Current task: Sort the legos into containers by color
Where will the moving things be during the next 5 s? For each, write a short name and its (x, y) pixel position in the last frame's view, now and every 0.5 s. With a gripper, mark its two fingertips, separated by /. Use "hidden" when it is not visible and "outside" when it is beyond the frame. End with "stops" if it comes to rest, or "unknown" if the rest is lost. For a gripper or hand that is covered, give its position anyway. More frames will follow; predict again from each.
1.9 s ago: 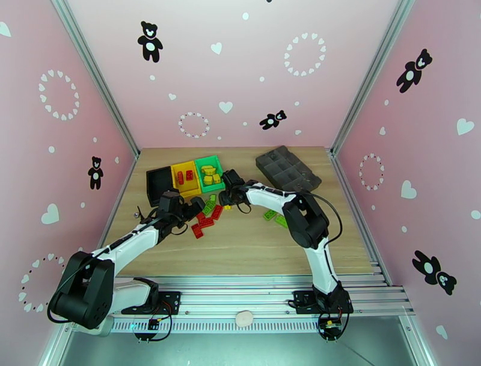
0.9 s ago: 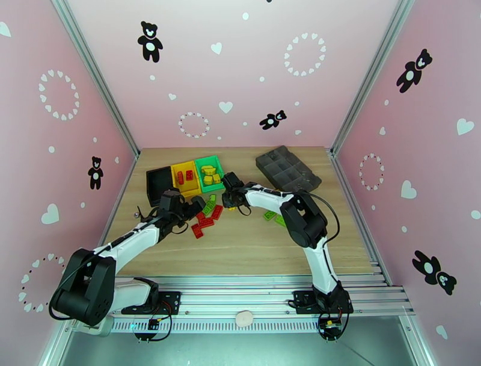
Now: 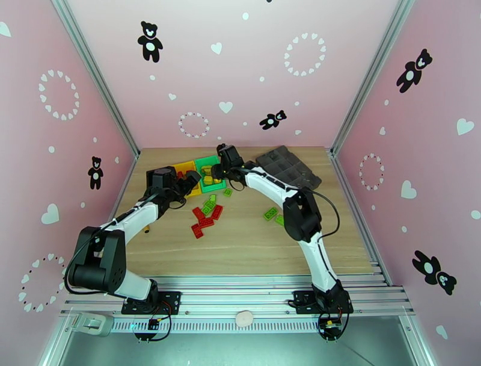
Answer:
left gripper: (195, 172)/(200, 179) (196, 172)/(201, 180) (201, 176)/(206, 184) (212, 182)/(217, 191) (218, 184)/(223, 194) (221, 186)/(225, 195) stops
right gripper: (212, 170)/(213, 178) (209, 165)/(211, 174) (215, 165)/(217, 176) (231, 172)/(233, 185) (249, 184)/(250, 197) (262, 186)/(261, 197) (268, 189)/(271, 200) (272, 192)/(278, 203) (274, 193)/(279, 202) stops

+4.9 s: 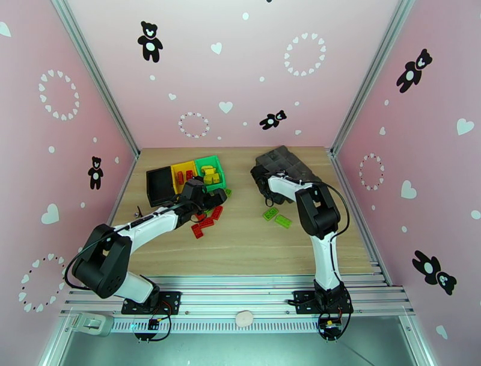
left gripper: (222, 190)/(226, 199) (220, 188)/(224, 198) (205, 180)/(210, 190) (193, 177)/(199, 186) (190, 180)/(196, 189) (191, 184)/(196, 193) (198, 193)/(203, 202) (202, 206)/(205, 216) (203, 225)/(205, 236) (206, 232)/(204, 241) (198, 234)/(209, 233)
right gripper: (274, 196)/(278, 203) (272, 198)/(276, 205) (252, 194)/(256, 201) (231, 177)/(232, 185) (215, 165)/(216, 173) (207, 160)/(207, 170) (211, 163)/(212, 176) (225, 175)/(225, 187) (233, 200)/(235, 213) (235, 206)/(237, 218) (235, 206)/(237, 218)

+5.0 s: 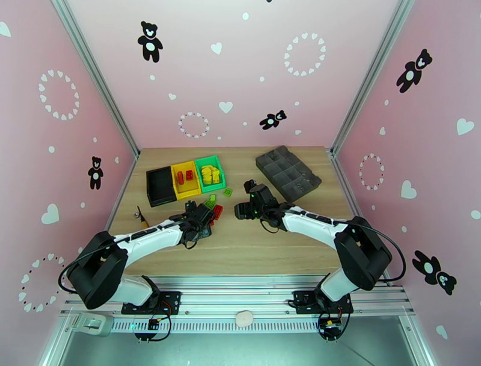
left gripper: (198, 234)/(209, 233) (193, 236)/(202, 234) (193, 232)/(201, 231) (195, 225)/(203, 224) (192, 205)/(200, 203) (189, 184)/(197, 182) (188, 190)/(200, 188) (190, 206)/(202, 204) (200, 221)/(211, 220) (209, 219)/(221, 219) (214, 218)/(225, 218)
right gripper: (235, 206)/(237, 218) (236, 205)/(238, 218) (235, 205)/(237, 218) (229, 210)/(232, 222) (222, 210)/(225, 223) (215, 211)/(218, 223) (216, 211)/(219, 224) (218, 212)/(221, 225) (225, 214)/(228, 226) (230, 214)/(234, 227) (233, 214)/(236, 227)

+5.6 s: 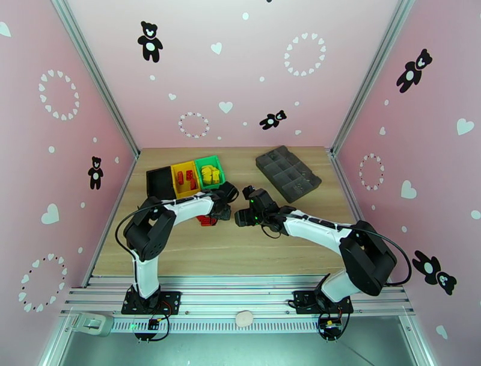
red lego brick: (208, 221) (208, 221) (208, 221) (208, 221) (208, 221) (208, 221) (208, 223) (208, 225) (204, 228) (199, 230) (197, 229)
left gripper: (219, 218)/(228, 219) (207, 203)/(215, 203) (186, 183)/(193, 181) (182, 176)/(194, 174) (187, 193)/(199, 191) (192, 210)/(204, 208) (198, 219)/(209, 218) (203, 223)/(214, 222) (201, 228)/(211, 227) (197, 231)/(206, 230) (192, 218)/(201, 216)
right gripper: (235, 213)/(238, 226) (233, 205)/(234, 218) (222, 211)/(225, 224) (215, 212)/(219, 225) (219, 212)/(223, 225) (223, 212)/(227, 224) (228, 211)/(231, 224) (228, 212)/(232, 224) (228, 211)/(232, 224) (225, 212)/(229, 225) (218, 213)/(222, 226)

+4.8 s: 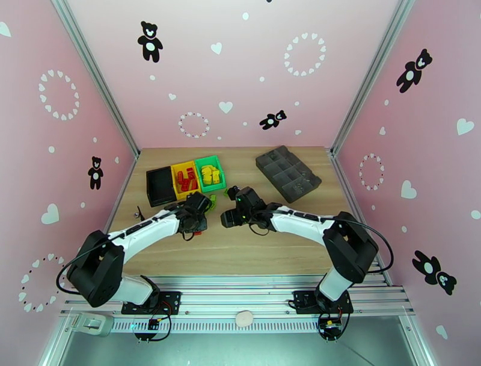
red lego brick: (197, 229) hidden (189, 181) hidden hidden hidden (186, 183) stops
left gripper: (195, 230)/(204, 229) (188, 199)/(196, 197) (184, 180)/(195, 178) (184, 183)/(196, 180) (186, 195)/(199, 192) (192, 208)/(205, 205) (198, 220)/(211, 219) (197, 221)/(208, 218) (193, 220)/(202, 218) (188, 217)/(197, 215) (185, 199)/(195, 197)
right gripper: (221, 215)/(225, 227) (214, 211)/(217, 224) (214, 211)/(217, 224) (216, 212)/(220, 224) (217, 212)/(221, 224) (218, 212)/(222, 224) (219, 212)/(222, 224) (220, 211)/(223, 224) (220, 211)/(223, 224) (220, 210)/(223, 223) (221, 205)/(224, 218)

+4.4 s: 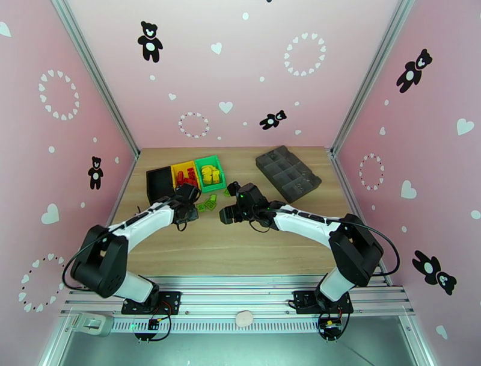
left gripper: (189, 221)/(197, 218) (185, 203)/(195, 200) (182, 185)/(194, 182) (182, 179)/(195, 176) (190, 197)/(203, 195) (197, 214)/(209, 212) (199, 218)/(211, 216) (201, 212)/(210, 210) (194, 206)/(202, 203) (172, 191)/(179, 187) (161, 182)/(168, 178)
right gripper: (220, 211)/(223, 224) (221, 206)/(224, 219) (222, 201)/(224, 214) (222, 193)/(224, 206) (230, 195)/(232, 208) (236, 202)/(239, 214) (238, 206)/(241, 218) (237, 205)/(239, 217) (231, 204)/(234, 216) (217, 205)/(220, 217) (210, 206)/(214, 219)

